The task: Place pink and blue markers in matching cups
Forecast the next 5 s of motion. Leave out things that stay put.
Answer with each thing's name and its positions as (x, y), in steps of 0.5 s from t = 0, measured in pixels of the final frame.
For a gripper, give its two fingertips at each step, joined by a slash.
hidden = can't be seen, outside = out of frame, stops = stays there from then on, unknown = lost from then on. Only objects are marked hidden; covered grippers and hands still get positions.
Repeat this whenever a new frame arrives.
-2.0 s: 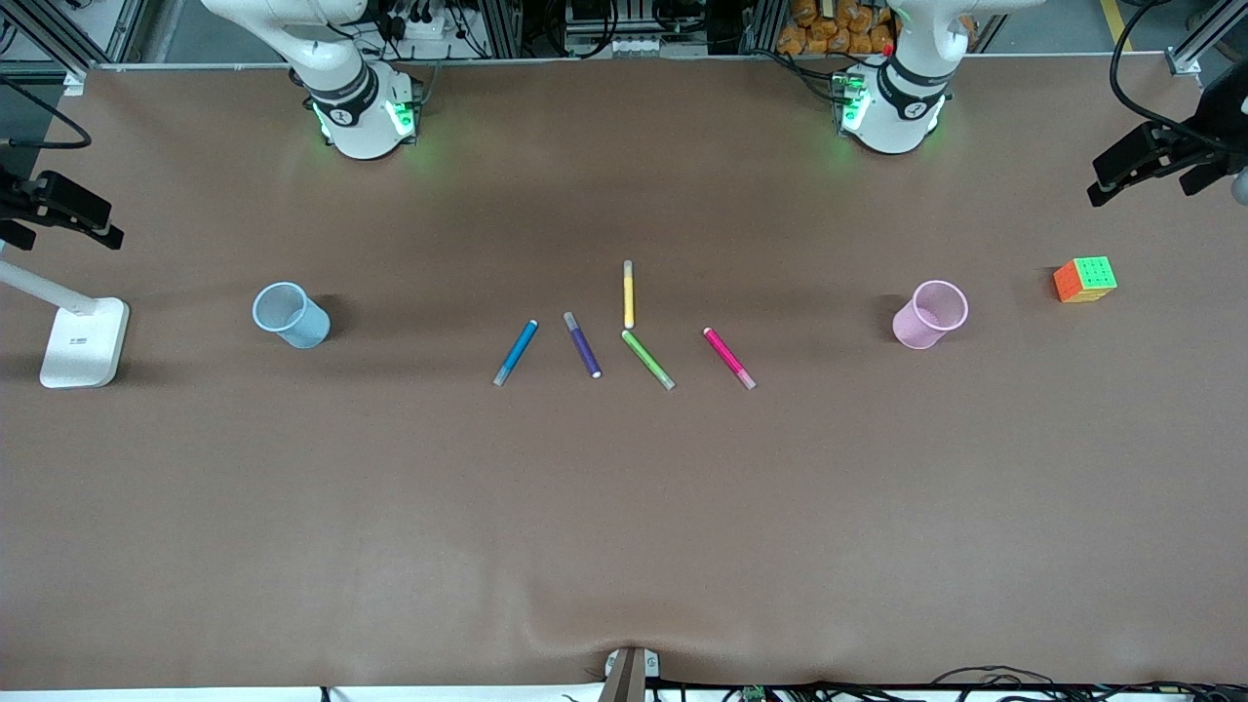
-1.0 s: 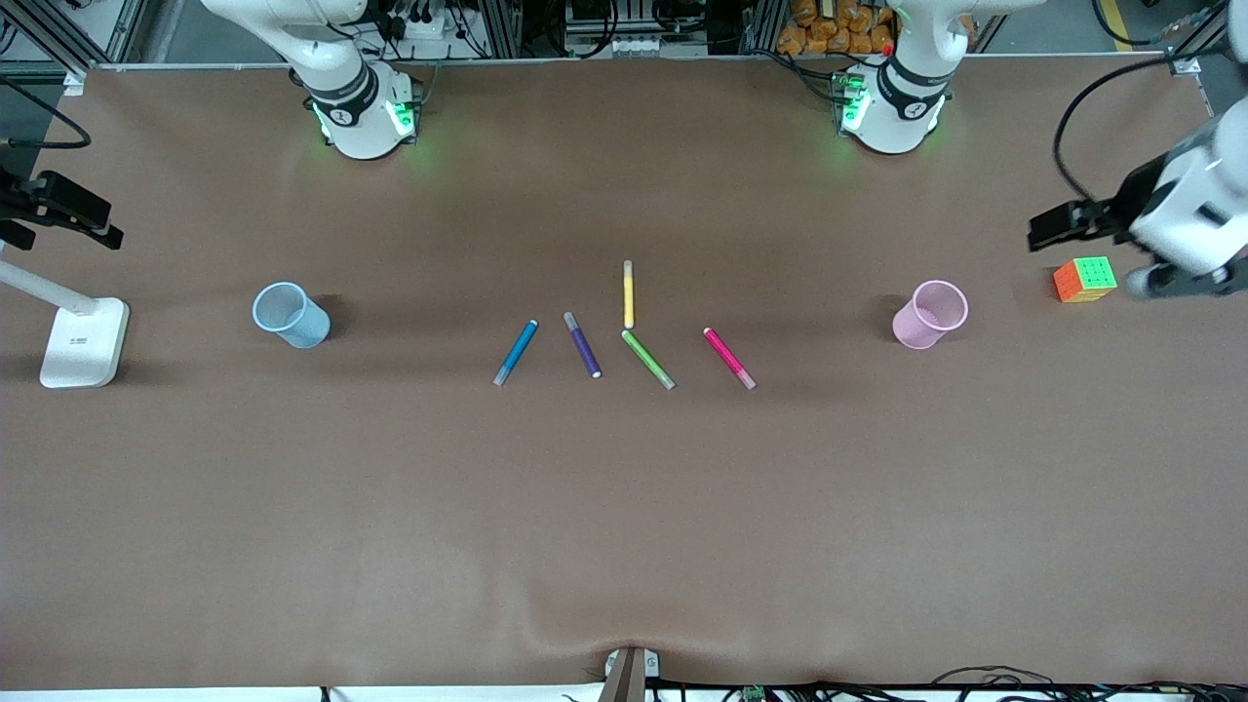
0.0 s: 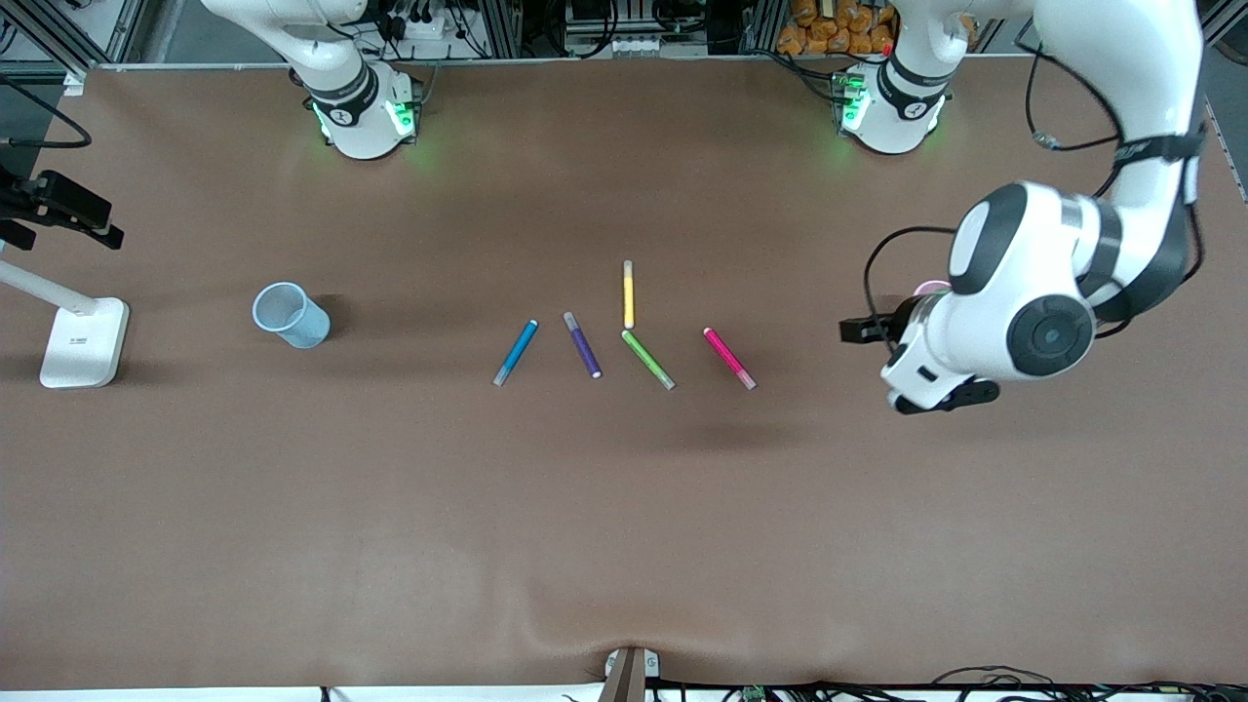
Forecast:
pink marker: (729, 359) (729, 359) (729, 359) (729, 359) (729, 359) (729, 359) (733, 359) (740, 360) (807, 362) (916, 363) (985, 339)
robot's left gripper: (852, 328)/(913, 318) (807, 357)/(859, 341) (770, 368)/(814, 342) (740, 380)/(779, 352) (729, 383)/(760, 356) (726, 378)/(748, 358) (733, 370)/(740, 364) (739, 374)/(745, 368) (813, 380)/(820, 374) (915, 380)/(925, 374) (1003, 346)/(1014, 341)
robot's right gripper: (36, 243)/(118, 242) (36, 243)/(118, 242) (35, 243)/(117, 242) (89, 277)/(163, 276) (119, 296)/(189, 297) (201, 306)/(266, 311) (310, 341)/(368, 357) (374, 353)/(426, 372) (442, 368)/(491, 385) (472, 375)/(511, 388) (496, 370)/(520, 378)

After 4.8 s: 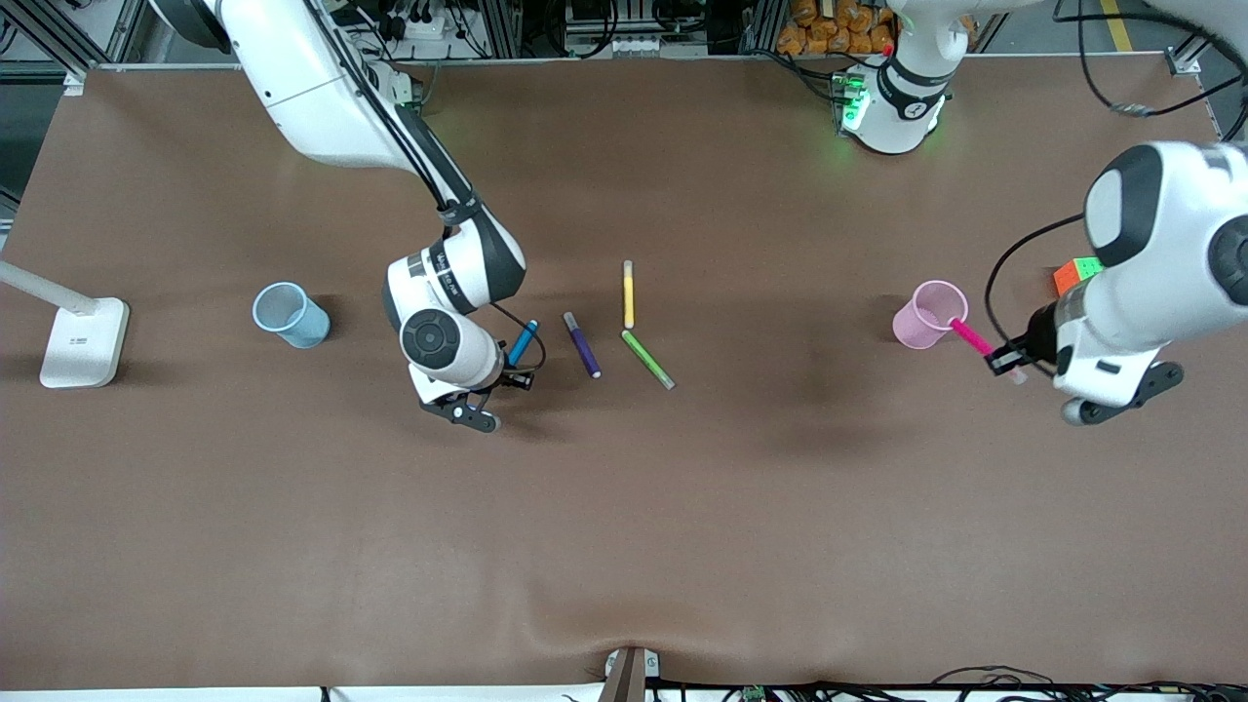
pink marker: (987, 351) (980, 314) (964, 312) (979, 312) (970, 310) (954, 315) (940, 319) stops
blue marker: (517, 353) (517, 353) (497, 353) (372, 321) (300, 306) (276, 299) (269, 301) (286, 320) stops
robot's left gripper: (993, 364)/(1003, 358) (988, 322)/(999, 318) (969, 322)/(978, 318) (986, 323)/(995, 319) (977, 319)/(986, 315) (957, 322)/(966, 319) (947, 329)/(974, 320) (980, 338)/(1037, 317) (1006, 343)/(1068, 319) (1020, 326)/(1085, 302) (1032, 308)/(1102, 284)
robot's right gripper: (491, 371)/(520, 381) (498, 373)/(514, 379) (481, 376)/(490, 379) (366, 354)/(377, 353) (298, 339)/(308, 335) (263, 315)/(268, 308) (280, 320)/(282, 310) (296, 333)/(296, 324) (289, 331)/(289, 322) (276, 342)/(275, 305) (224, 352)/(230, 306)

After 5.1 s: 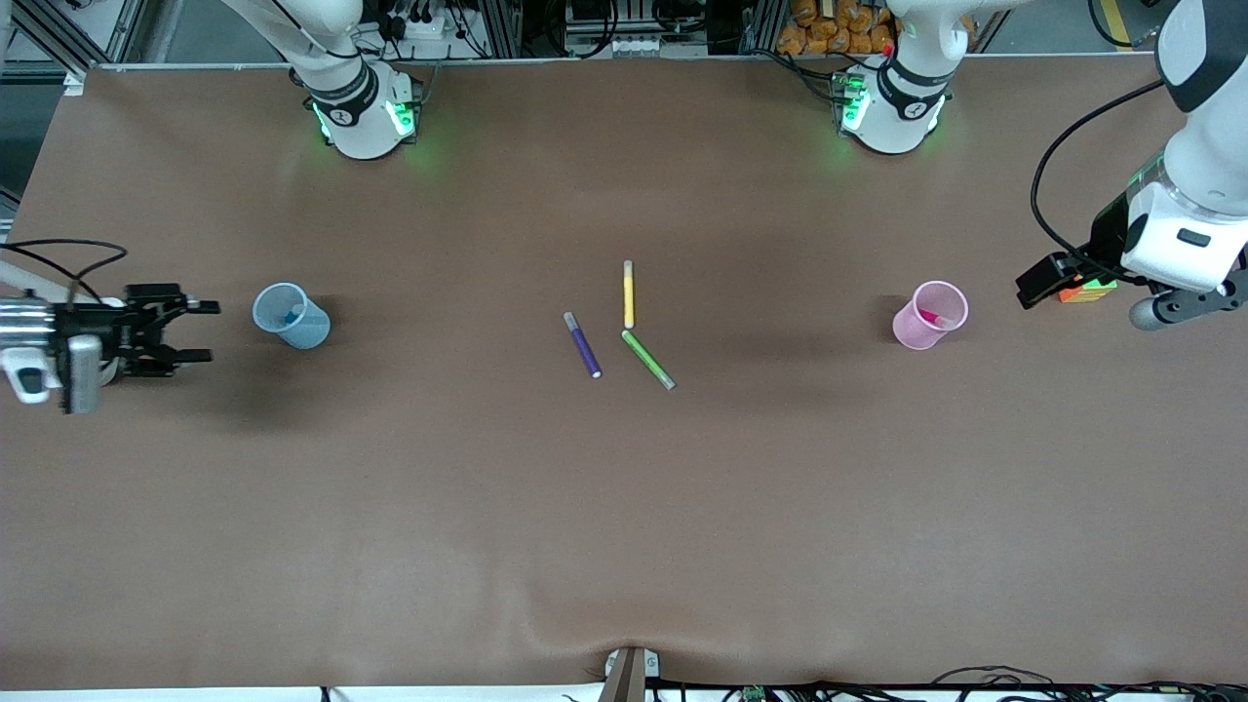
robot's left gripper: (1030, 305)/(1100, 281) (1037, 280)/(1114, 266) (1040, 273)/(1120, 263) (1040, 258)/(1121, 250) (1073, 229)/(1156, 221) stops
robot's right gripper: (213, 354)/(220, 309) (130, 369)/(161, 332) (97, 358)/(155, 332) (52, 285)/(130, 276) (32, 210)/(115, 207) stops

